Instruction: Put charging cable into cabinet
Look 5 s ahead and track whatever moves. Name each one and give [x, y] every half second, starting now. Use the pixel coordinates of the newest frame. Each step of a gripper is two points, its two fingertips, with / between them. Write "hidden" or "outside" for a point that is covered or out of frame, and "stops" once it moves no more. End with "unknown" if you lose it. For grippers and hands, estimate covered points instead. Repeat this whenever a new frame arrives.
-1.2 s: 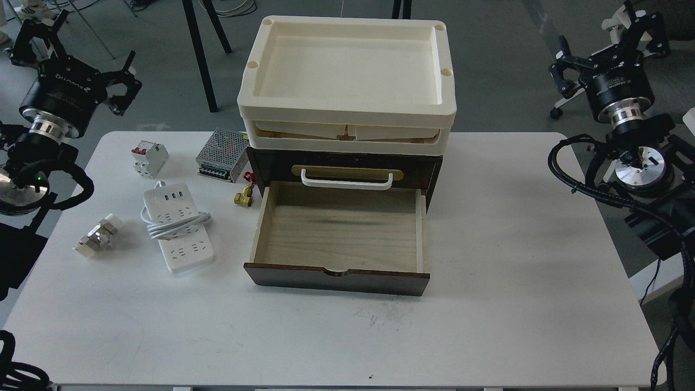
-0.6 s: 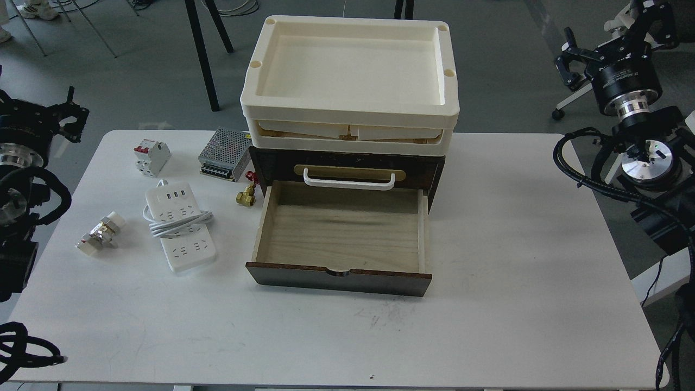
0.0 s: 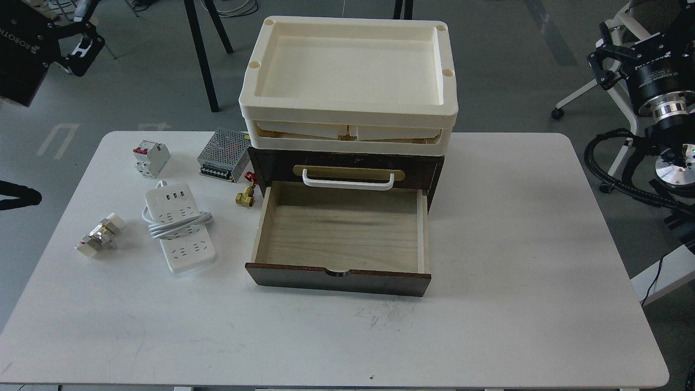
white power strip with coiled cable: [178, 227] [178, 227] [178, 227] [178, 227] [179, 228] [175, 227] [198, 241] [261, 255] [300, 234] [309, 227] [317, 225]
robot's left gripper: outside [210, 174]/[181, 158] [197, 217]/[169, 201] [203, 226]/[177, 213] [189, 218]/[176, 211] [198, 207]/[198, 207] [172, 234]/[172, 234] [271, 219]/[271, 219] [288, 210]/[288, 210] [299, 201]/[299, 201] [307, 195]/[295, 216]
robot's right gripper: outside/[607, 25] outside/[611, 31] [677, 10]/[610, 43] [674, 24]/[609, 54] [677, 29]/[612, 58] [689, 36]/[623, 66] outside/[645, 64] outside/[653, 66] outside/[657, 69] outside/[659, 77] outside/[659, 81]

